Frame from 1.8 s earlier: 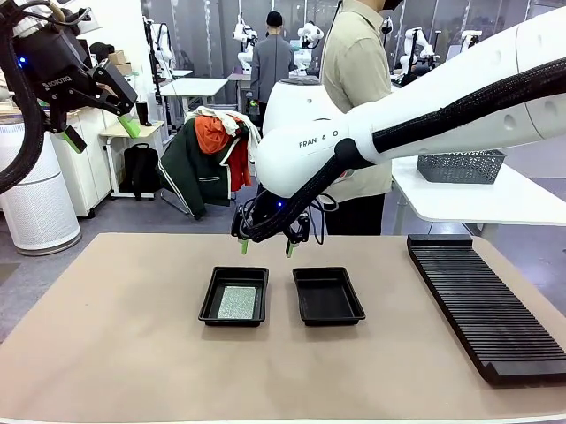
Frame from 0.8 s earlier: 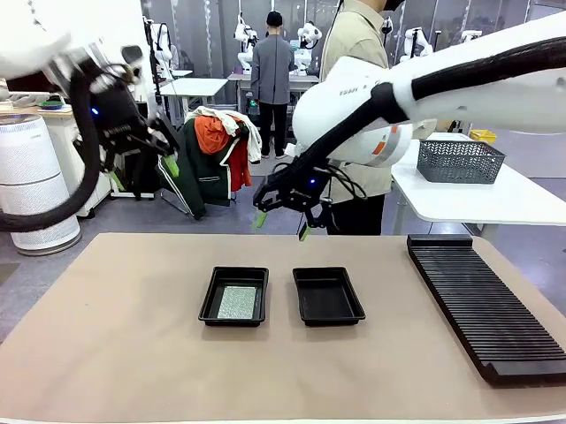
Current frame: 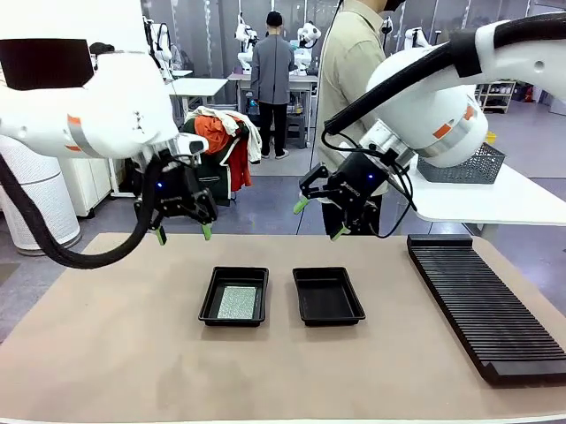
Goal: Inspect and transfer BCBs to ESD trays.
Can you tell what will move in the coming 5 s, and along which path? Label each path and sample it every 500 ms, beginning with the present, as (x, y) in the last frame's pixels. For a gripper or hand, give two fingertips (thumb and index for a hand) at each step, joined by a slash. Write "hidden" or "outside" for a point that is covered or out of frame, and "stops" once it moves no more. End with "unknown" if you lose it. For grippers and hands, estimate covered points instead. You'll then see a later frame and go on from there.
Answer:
robot's left gripper: (207, 238)/(167, 243) (220, 259)/(183, 258) (222, 274)/(186, 272) (222, 285)/(186, 283) (222, 293)/(187, 290) (224, 295)/(190, 293) (222, 296)/(197, 295) (219, 298)/(204, 297) (215, 298)/(210, 298) (212, 297)/(211, 297) (211, 299)/(209, 299)

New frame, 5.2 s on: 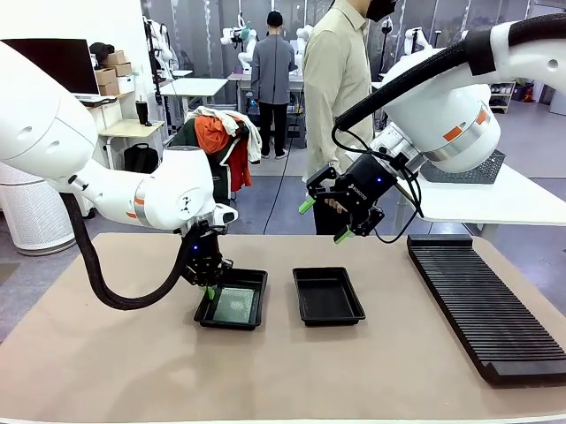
black plastic tray: (232, 299) (231, 297) (220, 291) (203, 282) (179, 274) (132, 274) (112, 283) (110, 290) stops
silvery green circuit board: (233, 306) (233, 304) (224, 298) (207, 289) (183, 281) (136, 282) (115, 292) (115, 299) stops
robot's left gripper: (211, 298)/(210, 298) (211, 298)/(210, 298) (209, 292)/(207, 292) (203, 288)/(202, 288) (163, 274)/(161, 274) (111, 272)/(110, 272) (92, 283)/(90, 283) (92, 291)/(91, 291) (93, 291)/(92, 292) (93, 292)/(88, 293) (86, 282)/(65, 284)

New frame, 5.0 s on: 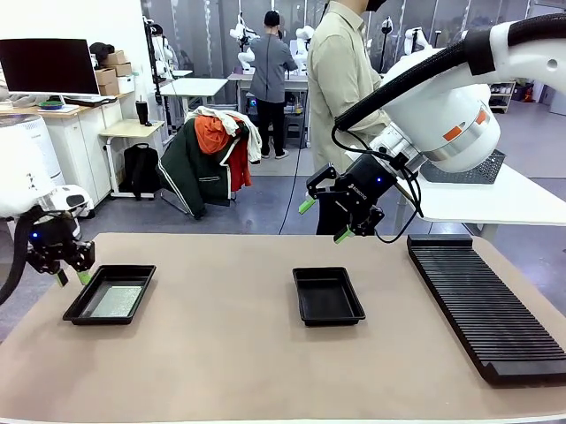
robot's left gripper: (86, 282)/(65, 284) (81, 265)/(46, 264) (80, 253)/(37, 249) stops

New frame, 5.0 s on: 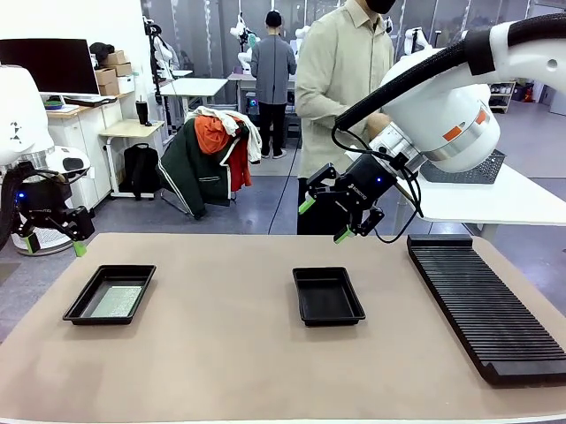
green circuit board: hidden hidden (488, 261) (487, 286) (487, 293) stops
hand on the left: (395, 124)/(394, 133) (356, 160)/(357, 169) (295, 204)/(296, 210) (282, 208)/(282, 213) (280, 219)/(277, 225) (276, 235)/(271, 241) (292, 233)/(286, 240) (320, 219)/(314, 225) (345, 209)/(339, 214) (361, 210)/(353, 216) (374, 219)/(367, 225)
hand on the right: outside outside (485, 246)/(492, 252) (485, 275)/(491, 280) (452, 250)/(458, 256) (411, 211)/(417, 216) outside outside outside outside outside
robot's right gripper: (333, 240)/(301, 213) (333, 240)/(301, 213) (333, 240)/(301, 213) (333, 240)/(301, 213) (333, 240)/(301, 213) (334, 239)/(302, 212) (388, 223)/(354, 206) (477, 184)/(459, 185) (548, 155)/(563, 173) outside outside

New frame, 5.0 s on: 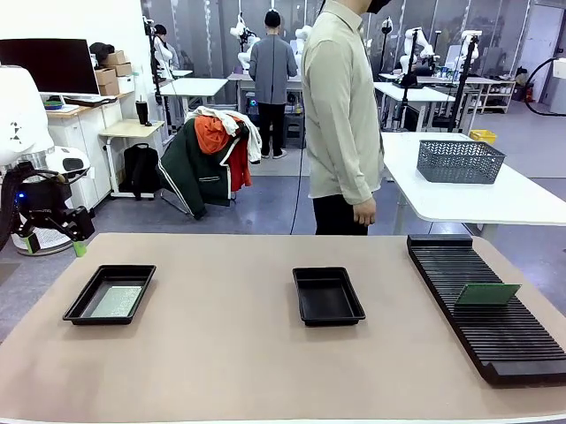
hand on the left: (374, 219)/(367, 225) (359, 224)/(352, 230) (378, 217)/(371, 230) (344, 227)/(336, 235) (357, 226)/(351, 234) (367, 225)/(362, 233) (371, 221)/(367, 227) (371, 219)/(366, 224) (372, 220)/(367, 225) (375, 221)/(369, 228) (377, 223)/(372, 230)
robot's right gripper: outside outside (546, 181)/outside (515, 217)/(543, 243) (491, 239)/(515, 266) (483, 259)/(506, 286) (479, 269)/(500, 296) (482, 273)/(499, 302) (481, 274)/(499, 303) (481, 275)/(498, 303) (484, 282)/(497, 303)

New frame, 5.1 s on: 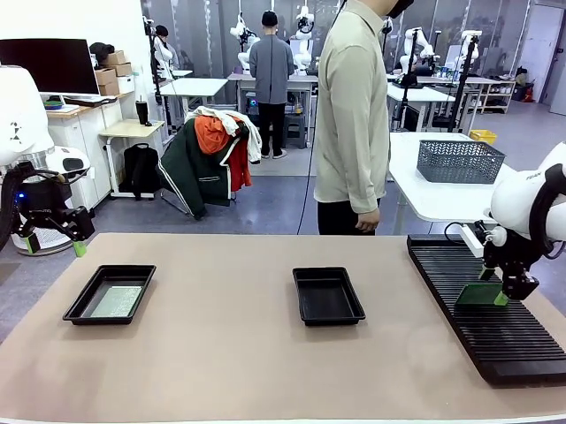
green circuit board: (487, 294) (487, 294) (486, 293) (486, 292) (486, 292) (500, 262) (524, 216) (543, 188) (545, 186) (542, 187) (533, 189)
hand on the left: (378, 223)/(372, 231) (378, 221)/(372, 231) (379, 218)/(371, 232) (379, 215)/(370, 229) (386, 202)/(380, 210) (384, 196)/(380, 203) (375, 197)/(371, 204) (378, 190)/(373, 197) (376, 185)/(370, 194) (376, 193)/(368, 205) (372, 198)/(367, 208)
robot's right gripper: (484, 282)/(497, 303) (487, 286)/(496, 301) (489, 291)/(493, 296) (491, 293)/(491, 294) (491, 294)/(491, 294) (498, 269)/(499, 270) (532, 214)/(533, 215) (553, 187)/(554, 188) (553, 186)/(554, 187) (553, 186)/(554, 187) (538, 193)/(539, 194)

